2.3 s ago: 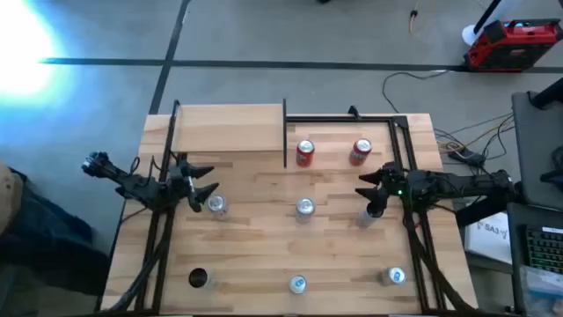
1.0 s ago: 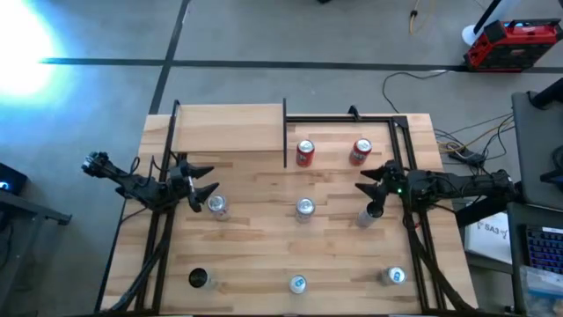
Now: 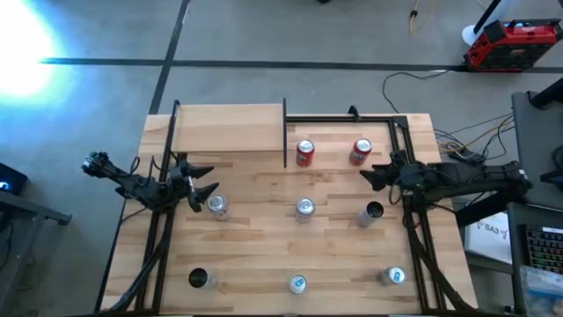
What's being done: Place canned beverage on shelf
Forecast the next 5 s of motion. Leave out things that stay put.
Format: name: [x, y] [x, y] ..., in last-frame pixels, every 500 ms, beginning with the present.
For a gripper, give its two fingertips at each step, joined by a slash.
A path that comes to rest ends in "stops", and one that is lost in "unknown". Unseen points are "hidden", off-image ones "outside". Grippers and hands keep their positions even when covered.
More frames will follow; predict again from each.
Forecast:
red soda can: [360, 151] [360, 151] hidden [360, 151] [360, 151] [360, 151] [358, 152] [355, 153] [350, 154] [329, 160] [312, 168]
robot's right gripper: [357, 171]/[370, 166] [343, 168]/[362, 171] [348, 158]/[368, 165] [348, 152]/[368, 160] [346, 149]/[365, 157] [348, 143]/[367, 152] [345, 140]/[363, 149] [345, 146]/[359, 152] [337, 148]/[352, 152] [314, 158]/[330, 158] [298, 171]/[313, 166]

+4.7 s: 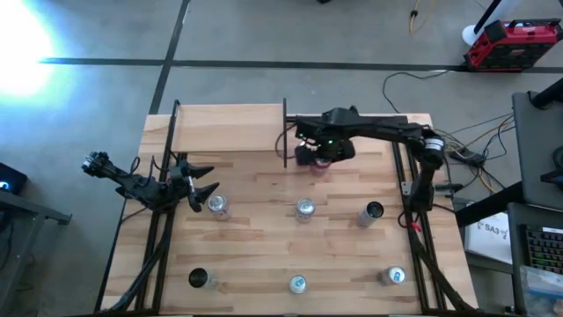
red soda can: [321, 162] [306, 171] [291, 180] [283, 183] stops
robot's right gripper: [308, 164]/[323, 162] [294, 174]/[309, 168] [279, 185]/[293, 178] [273, 188]/[286, 180] [271, 187]/[284, 178] [269, 188]/[283, 177] [284, 184]/[301, 172] [302, 166]/[318, 159] [299, 158]/[313, 149] [300, 154]/[308, 140] [297, 153]/[301, 137]

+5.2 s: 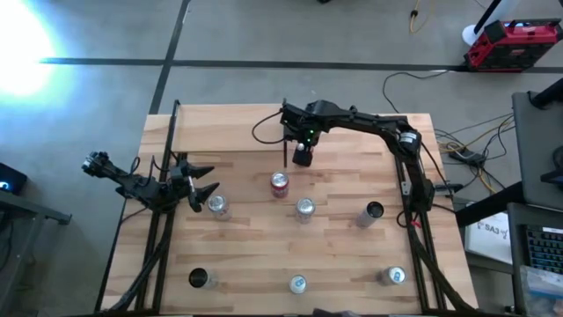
red soda can: [305, 153] [305, 153] [307, 156] [308, 170] hidden hidden hidden hidden [279, 207] stops
robot's right gripper: [298, 154]/[302, 139] [295, 153]/[300, 139] [298, 156]/[304, 143] [298, 170]/[304, 156] [295, 193]/[299, 177] [284, 210]/[285, 192] [276, 215]/[273, 197] [275, 211]/[272, 194] [278, 215]/[275, 197] [272, 214]/[272, 196] [272, 215]/[273, 195]

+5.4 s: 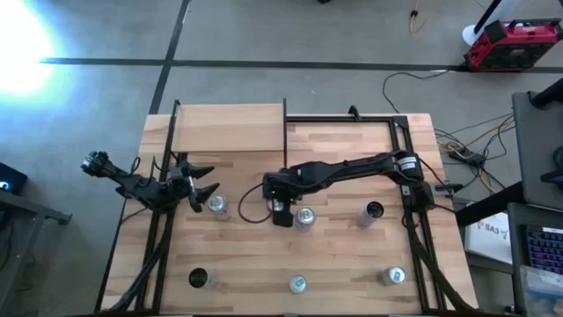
silver can with black top: [370, 214] [370, 214] [370, 214] [370, 214] [370, 214] [370, 214] [370, 215] [367, 216] [350, 214] [330, 207] [317, 197]
robot's right gripper: [270, 214]/[273, 192] [292, 208]/[301, 188] [309, 205]/[318, 190] [328, 202]/[340, 190] [353, 202]/[368, 195] [360, 215]/[375, 208] [360, 218]/[375, 212] [357, 219]/[372, 213] [339, 215]/[352, 207] [317, 206]/[330, 197] [306, 196]/[319, 188]

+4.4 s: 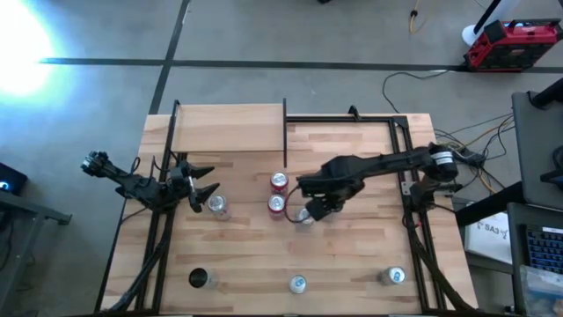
silver can with black top: [333, 209] [319, 199] [308, 194] stops
robot's right gripper: [321, 209]/[334, 200] [309, 199]/[322, 190] [297, 194]/[310, 185] [294, 194]/[306, 185] [293, 195]/[307, 185] [295, 191]/[313, 180] [317, 186]/[335, 178] [335, 176]/[350, 168] [347, 170]/[356, 155] [344, 180]/[349, 164] [348, 182]/[351, 166]

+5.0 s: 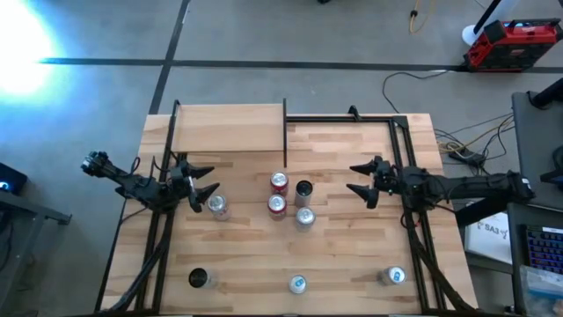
robot's left gripper: [214, 169]/[219, 183] [214, 169]/[219, 183] [214, 169]/[219, 183] [214, 169]/[219, 183] [214, 168]/[219, 182] [212, 165]/[216, 177] [211, 167]/[220, 176] [203, 180]/[219, 185] [206, 195]/[225, 194] [208, 209]/[228, 204] [209, 211]/[228, 203]

